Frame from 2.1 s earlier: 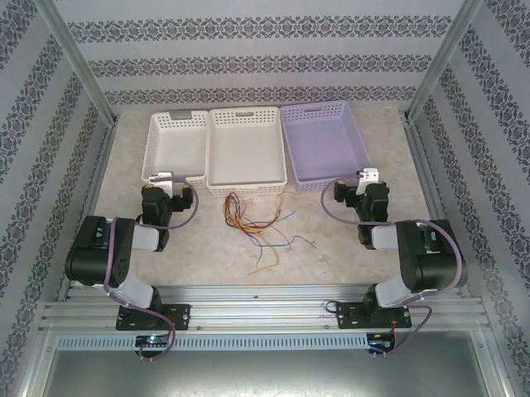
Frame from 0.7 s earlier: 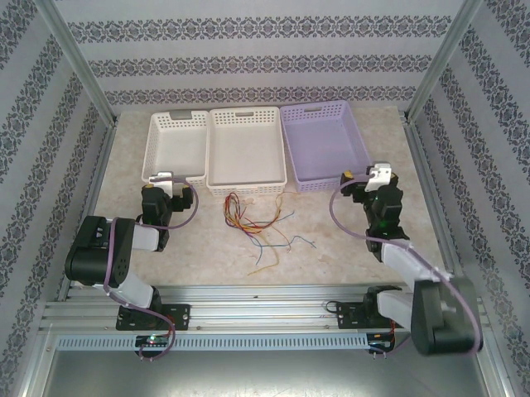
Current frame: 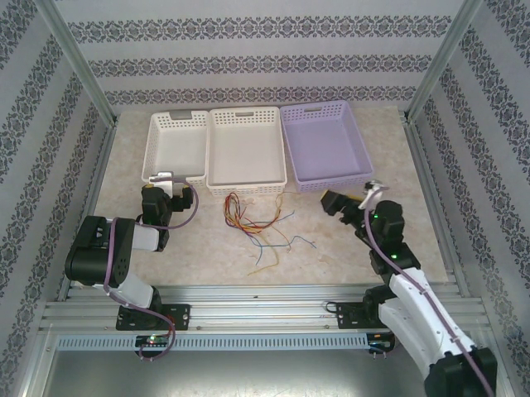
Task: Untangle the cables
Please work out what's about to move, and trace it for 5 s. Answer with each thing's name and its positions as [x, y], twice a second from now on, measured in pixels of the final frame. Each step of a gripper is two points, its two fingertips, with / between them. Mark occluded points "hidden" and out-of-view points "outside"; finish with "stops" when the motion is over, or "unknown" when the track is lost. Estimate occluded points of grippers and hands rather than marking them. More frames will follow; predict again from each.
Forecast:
red cable: [239, 218] [239, 218] [239, 218] [239, 218] [239, 217] [235, 215] [227, 212] [219, 211] [219, 214] [225, 213] [235, 210]
red cable: [237, 215] [237, 215] [237, 215] [237, 215] [236, 215] [232, 213] [225, 210] [218, 210] [217, 212] [224, 210] [234, 207]
yellow cable: [253, 233] [253, 233] [253, 233] [253, 233] [253, 233] [252, 230] [249, 227] [246, 223] [244, 222] [249, 219] [257, 215]
yellow cable: [253, 215] [253, 215] [253, 215] [253, 215] [252, 215] [246, 213] [237, 211] [229, 211] [227, 212] [231, 211] [238, 209]
blue cable: [261, 236] [261, 236] [261, 236] [261, 236] [261, 235] [260, 232] [256, 230] [249, 228] [247, 228] [254, 225] [267, 220]
blue cable: [250, 226] [250, 226] [250, 226] [250, 226] [250, 225] [247, 223] [240, 221] [231, 219] [230, 220] [237, 218] [246, 213]
robot's left gripper: [156, 185]/[185, 185] [156, 185]/[185, 185] [156, 185]/[185, 185] [145, 178]/[175, 175] [151, 183]/[176, 170] [170, 216]/[187, 201] [196, 230]/[213, 218] [197, 223]/[216, 212] [202, 214]/[216, 209] [209, 208]/[212, 207] [217, 200]/[218, 200]
robot's right gripper: [324, 191]/[344, 196] [256, 226]/[276, 216] [222, 216]/[238, 207] [231, 220]/[247, 213] [236, 216]/[242, 214] [234, 215]/[236, 215] [229, 211]/[230, 211] [228, 211]/[228, 211] [225, 215]/[226, 215] [232, 212]/[232, 211] [248, 201]/[248, 201]

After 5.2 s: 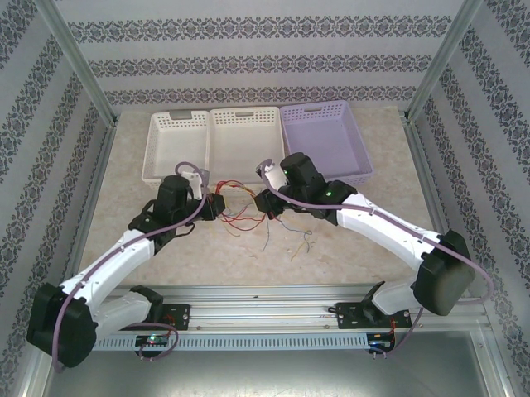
red cable: [239, 208] [248, 207] [257, 205] [261, 202] [261, 204] [260, 206] [260, 206] [261, 206] [262, 206] stops
red cable: [238, 205] [246, 204] [255, 201] [259, 198] [259, 201] [258, 203] [259, 203] [259, 203] [260, 204] [261, 205] [263, 207]
yellow cable: [260, 213] [270, 208] [279, 201] [281, 197] [274, 199] [270, 201] [272, 202] [274, 201] [275, 199] [278, 197] [281, 197]
yellow cable: [240, 208] [248, 208] [254, 209] [256, 209] [253, 214] [249, 216] [250, 216] [252, 217] [253, 219] stops
blue cable: [272, 218] [284, 209] [294, 201] [295, 197] [290, 207] [288, 213] [290, 213] [292, 211] [293, 208] [295, 206] [297, 204]
blue cable: [250, 212] [259, 209] [267, 207] [271, 203] [268, 206] [262, 208] [263, 208] [265, 208] stops
robot's left gripper: [223, 200]/[224, 200] [236, 205]/[237, 205] [254, 204]/[254, 204] [259, 197]/[260, 197] [254, 200]/[255, 200] [248, 196]/[249, 196] [250, 196]/[251, 197] [253, 198]/[253, 198] [255, 199]/[256, 200] [261, 205]/[261, 206] [261, 206]/[262, 207]
robot's right gripper: [256, 201]/[256, 200] [271, 197]/[271, 197] [282, 180]/[283, 179] [283, 173]/[284, 172] [280, 178]/[290, 173] [270, 190]/[279, 187] [255, 186]/[261, 185] [265, 180]/[273, 183] [262, 175]/[271, 180] [265, 175]/[269, 178] [276, 175]/[276, 175]

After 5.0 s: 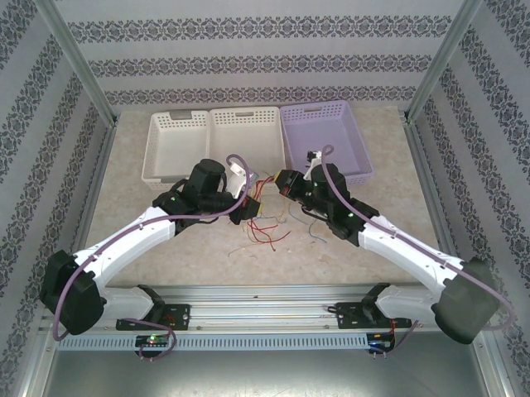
red cable: [265, 208] [268, 208] [269, 207] [270, 208] [269, 209] [268, 210] [268, 210] [268, 209] [266, 205] [249, 197] [215, 196]
red cable: [263, 207] [266, 206] [268, 206] [269, 206] [268, 208] [267, 209] [267, 209] [267, 208] [266, 203] [249, 195] [214, 194]
yellow cable: [282, 197] [283, 197] [283, 197] [281, 198] [278, 201] [279, 203] [279, 203] [281, 203] [292, 200] [315, 193] [356, 202]
yellow cable: [256, 216] [258, 215] [261, 214] [262, 215] [262, 219] [262, 221] [262, 221] [261, 219] [260, 212] [248, 197] [214, 196]
blue cable: [297, 203] [296, 204] [294, 204] [293, 205] [292, 207] [291, 209] [291, 209] [292, 209] [303, 212] [325, 210] [362, 212]
blue cable: [267, 209] [270, 209] [270, 208] [269, 211] [265, 217] [263, 219] [263, 219] [262, 219] [259, 213] [248, 196] [213, 199]
robot's left gripper: [261, 206]/[262, 207] [260, 204]/[267, 212] [257, 200]/[270, 214] [262, 207]/[267, 211] [265, 209]/[265, 209] [263, 209]/[263, 209] [262, 208]/[262, 208] [262, 208]/[262, 208] [256, 203]/[256, 204] [238, 194]/[238, 194] [193, 194]/[193, 194]
robot's right gripper: [277, 175]/[277, 175] [289, 174]/[289, 174] [283, 178]/[283, 178] [278, 181]/[278, 181] [277, 182]/[279, 182] [269, 203]/[278, 201] [267, 209]/[274, 208] [275, 204]/[275, 204] [324, 194]/[324, 194] [371, 203]/[371, 203] [394, 206]/[394, 206]

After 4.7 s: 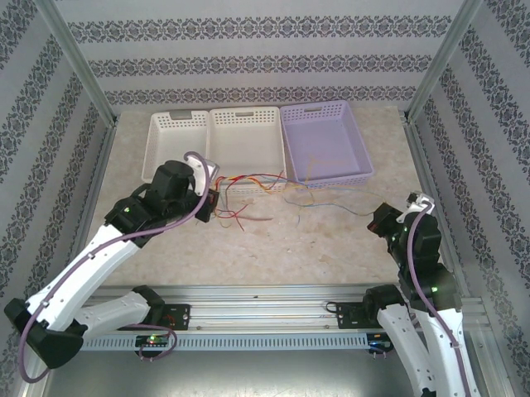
red cable: [237, 192] [196, 200] [229, 209] [253, 222] [264, 239] [267, 240] [267, 238] stops
red cable: [236, 190] [196, 198] [229, 207] [254, 218] [269, 232] [272, 233] [272, 232] stops
yellow cable: [323, 189] [385, 214] [362, 208] [336, 206] [314, 209] [304, 207] [298, 203] [293, 200] [292, 199] [288, 202] [280, 207]
yellow cable: [238, 189] [192, 202] [222, 211] [250, 223] [270, 237] [276, 239] stops
blue cable: [333, 207] [387, 216] [365, 210] [339, 207] [315, 207] [306, 208] [303, 209] [300, 210] [301, 209] [302, 213] [298, 219]
blue cable: [241, 187] [189, 209] [220, 219] [244, 228] [257, 239] stops
robot's left gripper: [217, 193]/[217, 194] [190, 197]/[190, 197] [223, 205]/[224, 205] [251, 216]/[251, 216] [262, 211]/[278, 215] [275, 194]/[291, 204] [290, 196]/[300, 205] [295, 196]/[302, 203] [296, 201]/[296, 201] [280, 206]/[280, 206] [257, 205]/[257, 205]
robot's right gripper: [382, 205]/[382, 205] [392, 205]/[392, 205] [368, 192]/[368, 192] [351, 183]/[351, 183] [325, 190]/[325, 190] [322, 189]/[322, 189] [317, 193]/[317, 193] [311, 195]/[311, 195] [313, 194]/[313, 194] [314, 197]/[314, 197] [308, 208]/[312, 209]

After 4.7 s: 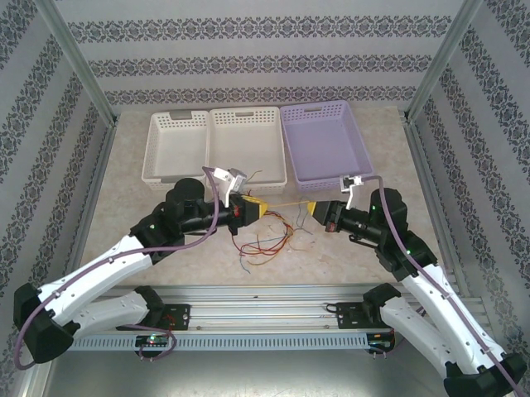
yellow cable: [286, 206] [276, 208] [278, 208] [279, 208] [279, 208] [278, 206] [278, 214] [279, 221] [282, 227] stops
blue cable: [302, 217] [295, 221] [295, 222] [295, 222] [295, 222] [293, 221] [284, 209] [275, 203] [267, 198] [266, 199] [266, 203]
robot's left gripper: [266, 205]/[266, 205] [254, 203]/[254, 203] [258, 221]/[263, 224] [255, 226]/[262, 229] [253, 225]/[260, 229] [252, 228]/[259, 232] [253, 227]/[266, 234] [260, 222]/[274, 230] [260, 219]/[275, 225] [256, 212]/[270, 217] [253, 210]/[266, 215]
robot's right gripper: [310, 205]/[310, 205] [306, 211]/[312, 212] [311, 214]/[322, 217] [310, 215]/[319, 218] [307, 206]/[314, 209] [304, 200]/[304, 200] [292, 187]/[292, 187] [289, 178]/[289, 178] [280, 186]/[280, 186] [279, 190]/[279, 190] [281, 191]/[281, 191]

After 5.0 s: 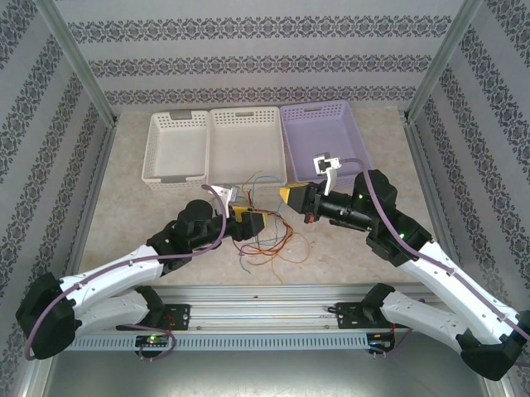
blue cable: [266, 203] [266, 203] [270, 210] [276, 214] [265, 219] [254, 224] [251, 226] [250, 226] [247, 225] [243, 224] [245, 221]
robot's left gripper: [253, 210]/[266, 215] [259, 216]/[268, 220] [260, 222]/[262, 223] [254, 228]/[254, 228] [242, 229]/[255, 235] [245, 223]/[257, 229] [221, 233]/[240, 236] [207, 247]/[227, 249] [207, 247]/[223, 248] [220, 243]/[220, 243] [221, 222]/[221, 222]
robot's right gripper: [281, 191]/[281, 191] [282, 189]/[282, 189] [289, 187]/[289, 187] [317, 181]/[317, 181] [321, 181]/[321, 181] [302, 209]/[307, 208] [281, 228]/[293, 225] [276, 224]/[285, 221] [277, 221]/[278, 221] [274, 217]/[274, 217] [304, 202]/[304, 202]

